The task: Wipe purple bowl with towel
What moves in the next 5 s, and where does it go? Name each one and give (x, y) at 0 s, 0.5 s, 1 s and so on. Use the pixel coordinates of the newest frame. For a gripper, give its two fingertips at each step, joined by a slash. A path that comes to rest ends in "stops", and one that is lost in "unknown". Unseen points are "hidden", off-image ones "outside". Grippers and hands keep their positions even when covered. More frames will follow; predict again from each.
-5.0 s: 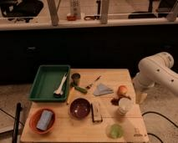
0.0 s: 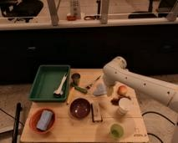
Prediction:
robot's right gripper: (109, 96)/(103, 80) (107, 95)/(102, 79) (107, 94)/(102, 78) (106, 92)/(102, 77) (106, 92)/(101, 76) (106, 91)/(102, 76) (107, 91)/(102, 76) (107, 91)/(103, 76) (106, 92)/(102, 77) (106, 94)/(101, 79) (104, 94)/(101, 85)

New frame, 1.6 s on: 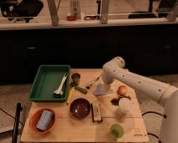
gray folded towel: (102, 90) (102, 90) (102, 90) (102, 90) (102, 90) (102, 90) (102, 90) (102, 91) (100, 92) (98, 93) (96, 94)
robot's right gripper: (106, 92)/(102, 77) (106, 91)/(101, 76) (106, 91)/(102, 76) (107, 91)/(102, 76) (108, 91)/(103, 76) (107, 92)/(101, 78) (106, 94)/(101, 80) (104, 93)/(101, 86) (103, 90)/(102, 89) (104, 89)/(104, 88) (104, 87)/(104, 86)

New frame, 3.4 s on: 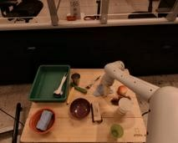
gray folded towel: (102, 90) (100, 92) (98, 93) (96, 94) (95, 95) (93, 96) (91, 97) (89, 99) (87, 100) (85, 101) (83, 102)
robot's right gripper: (104, 94)/(101, 85) (103, 90)/(102, 89) (104, 90)/(104, 89) (104, 87)/(104, 86) (106, 86)/(105, 85) (105, 86)/(105, 85) (104, 87)/(103, 86) (99, 91)/(98, 90) (92, 95)/(91, 94) (88, 98)/(88, 97) (86, 100)/(86, 99)

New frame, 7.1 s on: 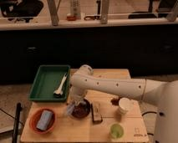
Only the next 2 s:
gray folded towel: (74, 108) (76, 114) (82, 112) (79, 110) (72, 110)
robot's right gripper: (74, 105)/(73, 104) (77, 112)/(76, 112) (86, 110)/(85, 109) (83, 103)/(82, 102) (73, 104)/(72, 103)

